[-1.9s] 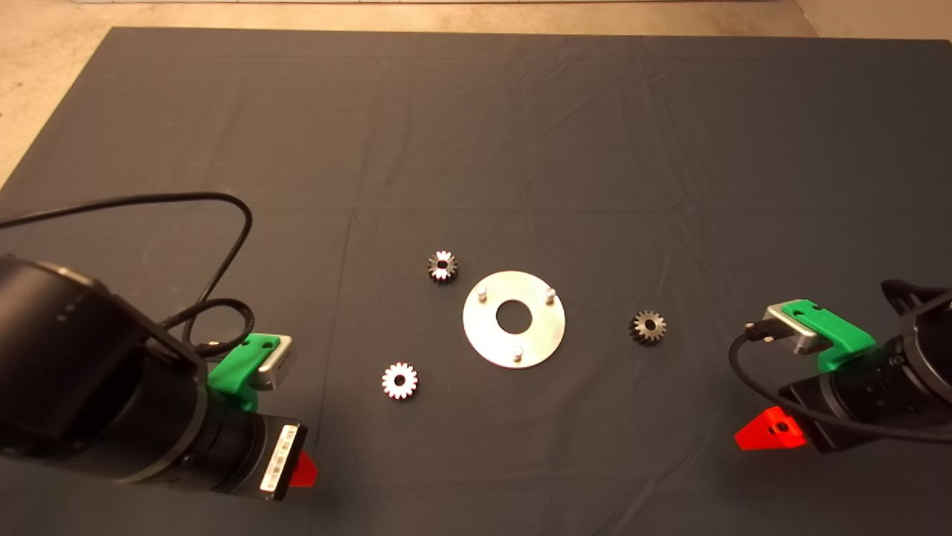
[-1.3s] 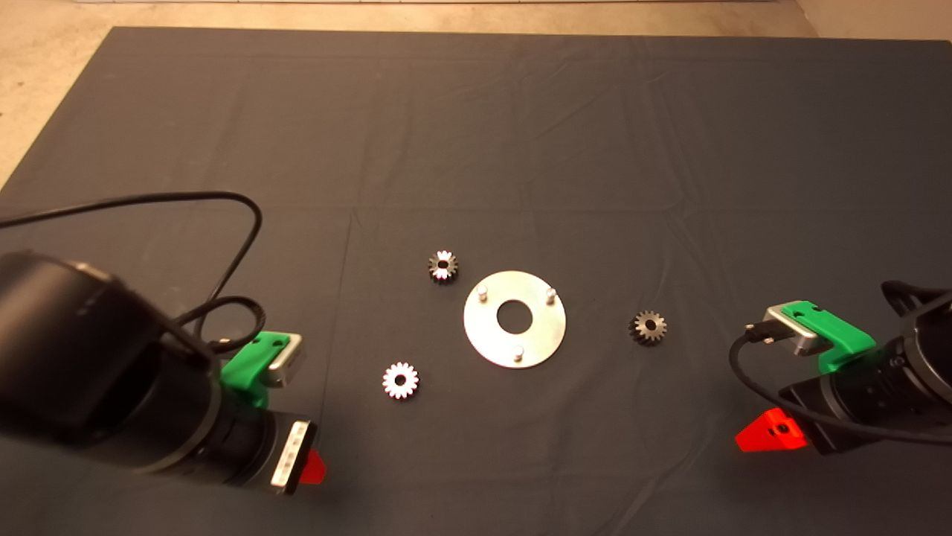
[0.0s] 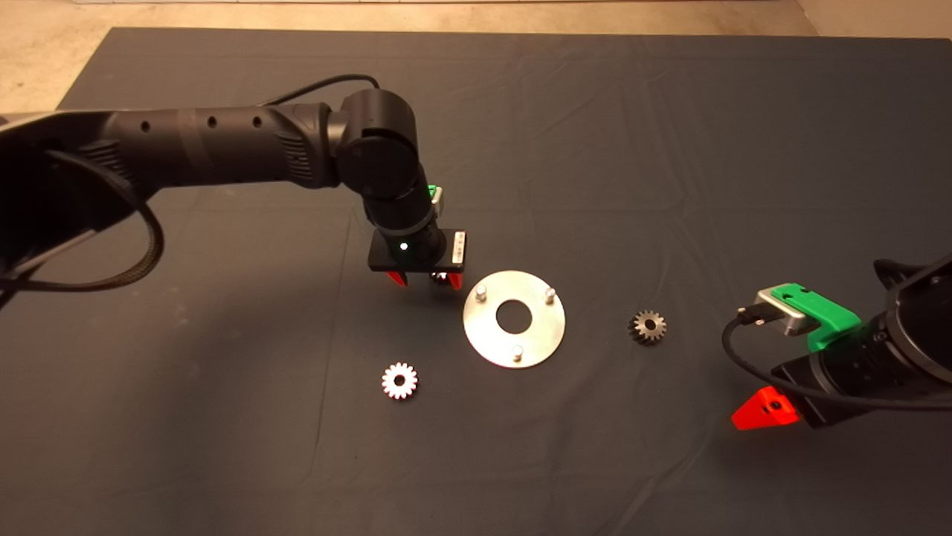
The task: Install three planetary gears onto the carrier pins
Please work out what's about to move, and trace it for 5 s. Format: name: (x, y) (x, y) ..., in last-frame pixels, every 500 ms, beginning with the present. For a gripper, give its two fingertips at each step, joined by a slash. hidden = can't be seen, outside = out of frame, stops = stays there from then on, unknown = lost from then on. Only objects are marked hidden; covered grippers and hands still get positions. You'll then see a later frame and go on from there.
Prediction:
robot's left gripper: (411, 286)/(453, 285) (429, 270)/(469, 268) (426, 264)/(466, 262) (433, 261)/(472, 260) (427, 260)/(466, 261) (420, 263)/(460, 264) (418, 262)/(457, 264) (426, 257)/(464, 260) (424, 260)/(463, 263) (425, 267)/(464, 271) (422, 268)/(461, 271)

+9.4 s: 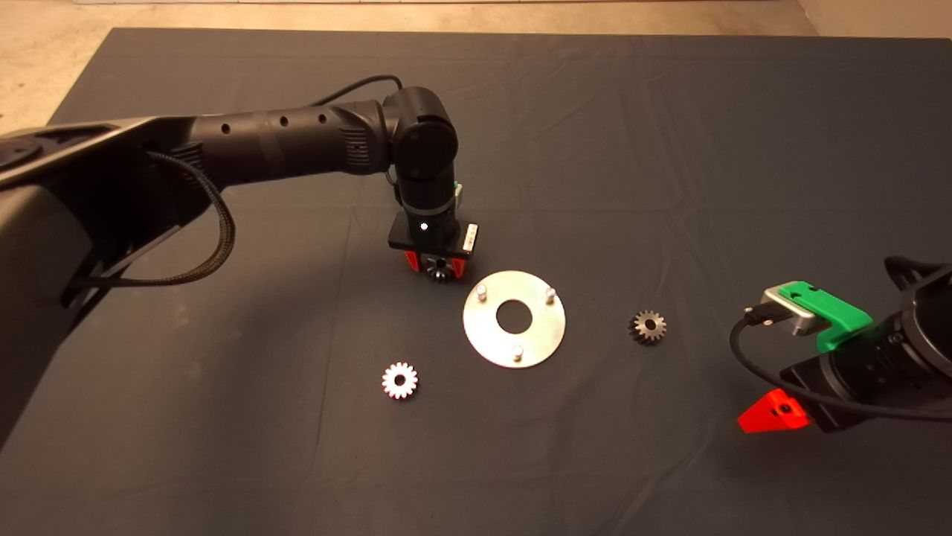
small steel gear: (439, 268) (438, 268) (438, 268) (437, 268) (435, 262) (448, 265) (452, 280) (458, 281) (471, 281) stops
robot's left gripper: (427, 268)/(457, 272) (430, 268)/(454, 271) (431, 268)/(452, 270) (432, 270)/(451, 273) (427, 255)/(447, 258) (444, 269)/(463, 273) (445, 281)/(466, 285) (446, 282)/(467, 284) (467, 282)/(488, 283) stops

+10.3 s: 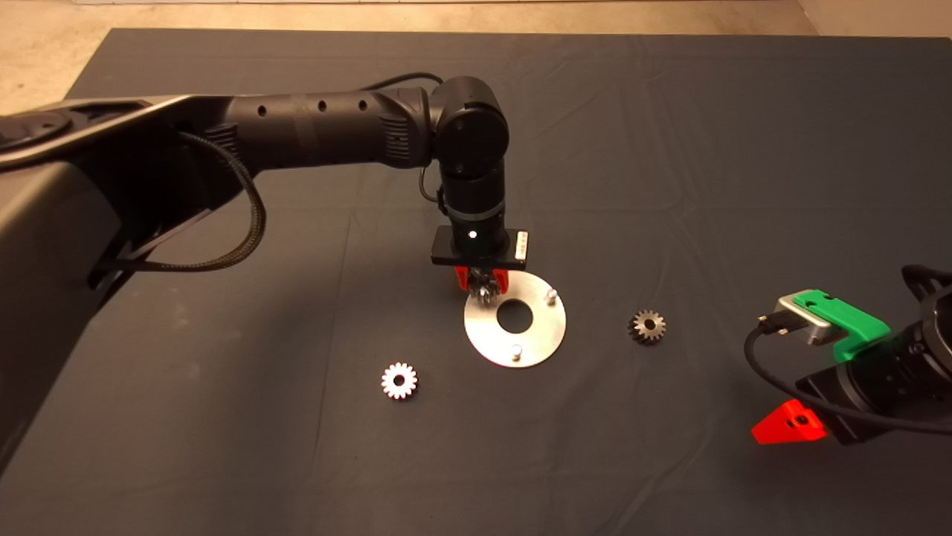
robot's left gripper: (476, 287)/(496, 288) (474, 285)/(494, 285) (477, 290)/(497, 291) (477, 290)/(497, 291) (474, 290)/(498, 291) (470, 291)/(499, 292) (439, 299)/(477, 301) (371, 333)/(421, 334) (362, 347)/(423, 340) (353, 358)/(415, 347) (351, 371)/(411, 357)
robot's right gripper: (764, 435)/(837, 409) (764, 435)/(838, 409) (764, 435)/(838, 409) (764, 435)/(838, 409) (764, 435)/(838, 409) (765, 435)/(838, 409) (766, 435)/(840, 410) (715, 374)/(783, 354) (664, 337)/(723, 316) (652, 338)/(709, 316) (638, 336)/(692, 311)

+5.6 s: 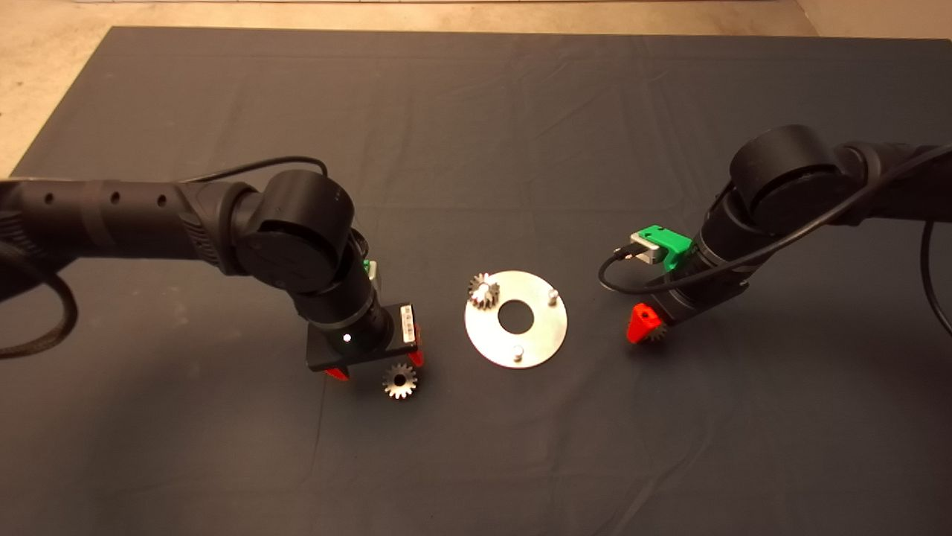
robot's left gripper: (354, 378)/(414, 362) (357, 381)/(415, 365) (363, 382)/(420, 366) (367, 384)/(424, 367) (377, 391)/(431, 375) (381, 389)/(427, 376) (384, 394)/(424, 382) (387, 388)/(421, 378) stops

